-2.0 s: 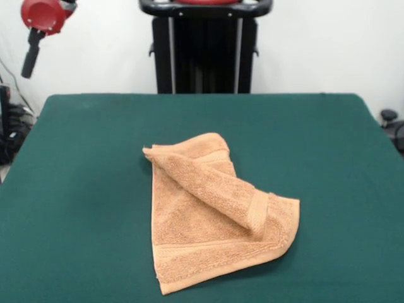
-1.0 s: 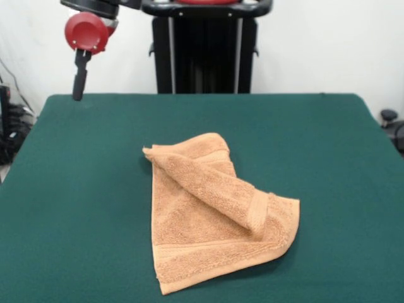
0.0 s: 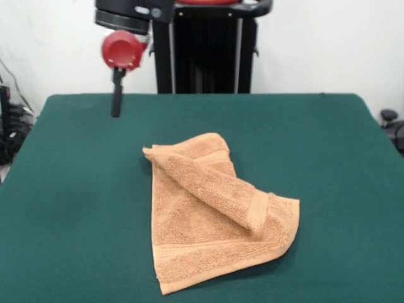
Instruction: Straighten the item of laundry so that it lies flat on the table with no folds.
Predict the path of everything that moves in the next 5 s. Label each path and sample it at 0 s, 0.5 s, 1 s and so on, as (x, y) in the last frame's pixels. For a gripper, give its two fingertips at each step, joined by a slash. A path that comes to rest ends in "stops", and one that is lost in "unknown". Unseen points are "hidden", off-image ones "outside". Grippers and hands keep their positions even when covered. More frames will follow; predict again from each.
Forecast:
gripper: (113, 113)/(115, 106) (174, 124)/(170, 116) (227, 138)/(217, 130) (212, 161)/(203, 150) (189, 162)/(182, 149) (181, 165)/(176, 152) (172, 164)/(168, 150) (167, 155)/(167, 155) (157, 155)/(156, 146) (152, 156)/(149, 141) (156, 166)/(154, 150)

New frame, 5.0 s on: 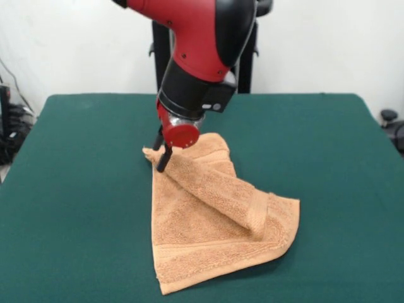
gripper: (155, 164)/(153, 149) (162, 173)/(159, 157) (165, 174)/(162, 158) (165, 172)/(161, 156) (165, 170)/(161, 155) (162, 170)/(159, 154) (163, 168)/(160, 152) (170, 168)/(166, 152) (176, 163)/(173, 148) (180, 158)/(177, 142) (186, 155)/(183, 140)

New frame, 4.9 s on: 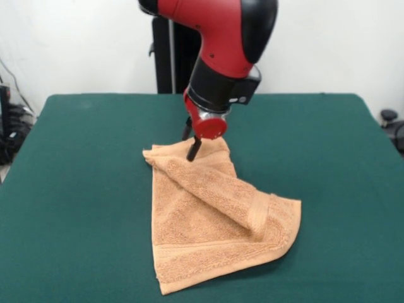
gripper: (186, 155)/(182, 140) (204, 138)/(198, 123) (200, 122)/(195, 108) (162, 115)/(161, 101) (136, 113)/(136, 100) (137, 120)/(137, 107) (142, 131)/(142, 117) (143, 132)/(143, 118) (144, 133)/(143, 119) (146, 137)/(145, 123) (148, 143)/(147, 129)

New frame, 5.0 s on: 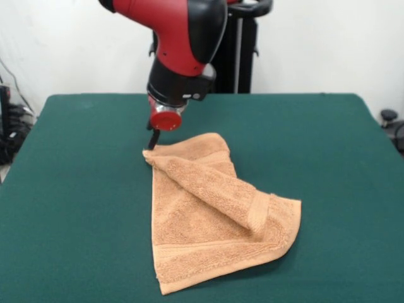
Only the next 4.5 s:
gripper: (148, 143)/(147, 129) (147, 145)/(147, 131) (146, 148)/(145, 133) (145, 156)/(144, 141) (155, 167)/(154, 152) (160, 173)/(158, 158) (157, 165)/(157, 165) (155, 164)/(155, 164) (147, 156)/(147, 156) (154, 143)/(154, 143)

